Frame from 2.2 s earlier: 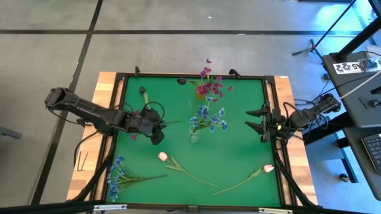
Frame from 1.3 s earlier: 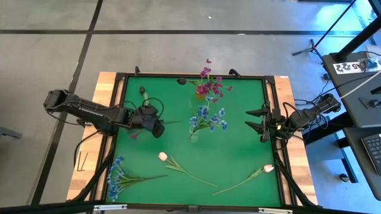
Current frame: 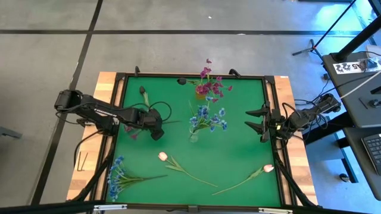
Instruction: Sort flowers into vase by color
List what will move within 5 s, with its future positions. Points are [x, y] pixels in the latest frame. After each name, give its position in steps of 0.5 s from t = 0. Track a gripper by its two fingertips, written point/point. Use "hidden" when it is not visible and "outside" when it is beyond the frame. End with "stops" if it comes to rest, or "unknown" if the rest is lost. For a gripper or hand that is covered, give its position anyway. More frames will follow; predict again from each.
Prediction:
purple flower bunch: [149, 124] [149, 124] [149, 123] [148, 123] [148, 123] [149, 124] [148, 124] [149, 124] [150, 123] [152, 121] [151, 115]
robot's left gripper: [154, 122]/[158, 127] [152, 120]/[156, 125] [153, 118]/[157, 123] [149, 119]/[153, 124] [149, 120]/[153, 125] [149, 121]/[153, 126] [150, 123]/[152, 126] [154, 123]/[154, 123] [156, 122]/[156, 122] [158, 122]/[158, 122] [155, 111]/[156, 112]
robot's right gripper: [245, 122]/[245, 113] [245, 122]/[245, 113] [244, 123]/[244, 114] [243, 123]/[244, 114] [243, 123]/[244, 114] [243, 123]/[244, 114] [243, 122]/[244, 113] [243, 122]/[244, 113] [243, 122]/[244, 113] [245, 116]/[247, 108] [248, 115]/[249, 105]

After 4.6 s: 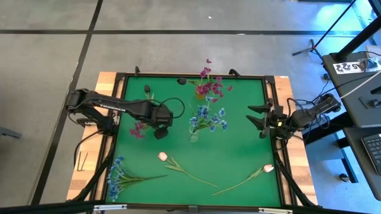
purple flower bunch: [152, 121] [150, 113] [150, 114] [152, 117] [161, 126] [167, 131] [168, 132] [168, 131] [168, 130] [168, 130] [173, 139]
robot's left gripper: [158, 120]/[158, 121] [156, 110]/[156, 111] [155, 107]/[155, 108] [163, 115]/[163, 116] [171, 121]/[171, 122] [178, 129]/[178, 130] [179, 130]/[179, 131] [178, 129]/[178, 130] [178, 128]/[178, 129] [178, 128]/[178, 128] [178, 123]/[180, 129]
robot's right gripper: [246, 116]/[248, 108] [247, 115]/[249, 105] [232, 116]/[236, 104] [220, 121]/[224, 109] [203, 121]/[206, 111] [192, 121]/[194, 113] [191, 122]/[192, 115] [191, 121]/[191, 119] [191, 119]/[191, 119] [192, 118]/[192, 118] [193, 115]/[193, 115]

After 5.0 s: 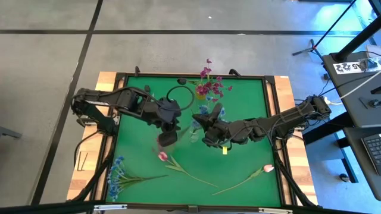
purple flower bunch: [173, 139] [171, 146] [171, 146] [171, 146] [171, 146] [171, 146] [170, 146] [170, 143] [167, 138] [165, 134] [169, 137]
robot's left gripper: [178, 123]/[180, 129] [177, 120]/[178, 127] [170, 131]/[172, 138] [172, 137]/[175, 143] [171, 136]/[175, 145] [171, 138]/[175, 147] [171, 140]/[174, 146] [172, 142]/[173, 143] [164, 138]/[164, 139] [166, 134]/[167, 134] [173, 136]/[173, 137]
robot's right gripper: [193, 115]/[193, 115] [197, 111]/[197, 111] [216, 109]/[216, 109] [219, 109]/[219, 109] [218, 111]/[218, 111] [218, 112]/[218, 111] [218, 112]/[218, 112] [218, 112]/[218, 112] [217, 114]/[217, 114] [208, 131]/[208, 127] [195, 131]/[195, 125]

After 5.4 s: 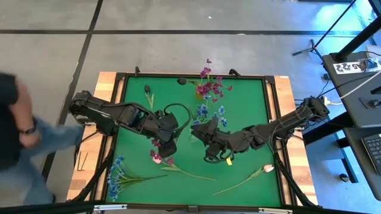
purple flower bunch: [172, 139] [175, 140] [174, 144] [174, 145] [173, 146] [168, 144] [167, 143] [182, 133] [218, 112] [241, 70] [239, 55]
robot's left gripper: [175, 136]/[175, 137] [178, 139]/[178, 140] [179, 145]/[179, 145] [178, 146]/[178, 146] [177, 148]/[177, 151] [175, 141]/[175, 148] [174, 127]/[175, 136] [169, 117]/[170, 126] [165, 110]/[168, 119] [174, 119]/[176, 127] [174, 114]/[175, 122]
robot's right gripper: [191, 132]/[191, 126] [192, 132]/[191, 127] [191, 129]/[190, 124] [191, 126]/[191, 125] [191, 126]/[191, 126] [191, 125]/[191, 125] [190, 123]/[190, 123] [204, 119]/[204, 118] [230, 98]/[230, 97] [234, 82]/[235, 81] [237, 71]/[237, 70]

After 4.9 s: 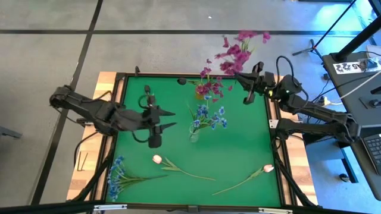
purple flower bunch: [239, 56] [237, 53] [239, 51] [241, 51] [223, 53] [208, 57] [201, 60] [200, 60] [201, 59] [199, 58] [177, 52]
robot's left gripper: [175, 115]/[176, 123] [175, 113]/[175, 120] [177, 103]/[178, 110] [178, 85]/[181, 91] [195, 75]/[197, 82] [205, 77]/[207, 84] [205, 76]/[207, 83] [205, 77]/[206, 80] [206, 79]/[206, 79] [202, 79]/[202, 79] [184, 73]/[184, 73]
robot's right gripper: [235, 74]/[235, 73] [237, 69]/[237, 68] [231, 72]/[232, 72] [232, 73]/[232, 72] [218, 79]/[218, 78] [207, 83]/[206, 82] [203, 85]/[203, 85] [203, 85]/[203, 85] [203, 86]/[203, 85] [206, 92]/[203, 83] [219, 89]/[219, 80]

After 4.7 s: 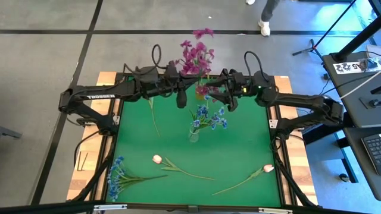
purple flower bunch: [196, 58] [164, 48] [158, 43] [163, 39] [176, 43] [185, 53] [190, 61] [194, 64] [192, 62] [193, 64] [197, 67]
robot's left gripper: [199, 78]/[199, 78] [176, 68]/[176, 68] [169, 59]/[169, 59] [174, 55]/[174, 55] [186, 59]/[186, 59] [194, 69]/[194, 69] [197, 76]/[197, 76] [200, 78]/[200, 79] [199, 75]/[199, 75] [199, 75]/[199, 75] [199, 79]/[199, 79]
robot's right gripper: [209, 93]/[207, 84] [226, 86]/[228, 78] [231, 86]/[233, 81] [231, 87]/[233, 81] [231, 87]/[233, 82] [231, 88]/[233, 82] [228, 89]/[231, 84] [224, 90]/[226, 85] stops

